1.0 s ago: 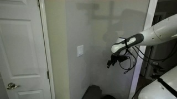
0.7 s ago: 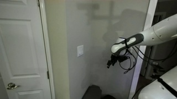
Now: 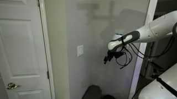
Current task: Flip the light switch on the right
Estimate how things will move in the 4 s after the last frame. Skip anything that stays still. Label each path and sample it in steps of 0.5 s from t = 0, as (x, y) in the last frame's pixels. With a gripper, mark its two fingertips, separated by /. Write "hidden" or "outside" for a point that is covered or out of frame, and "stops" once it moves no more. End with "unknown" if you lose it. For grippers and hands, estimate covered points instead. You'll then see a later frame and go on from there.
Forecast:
black robot gripper: (105, 64)/(106, 63) (96, 57)/(97, 56) (93, 55)/(94, 54) (89, 54)/(90, 53) (86, 53)/(87, 52) (84, 51)/(85, 51) (83, 49)/(84, 48) (85, 49)/(86, 48) (87, 49)/(88, 48)

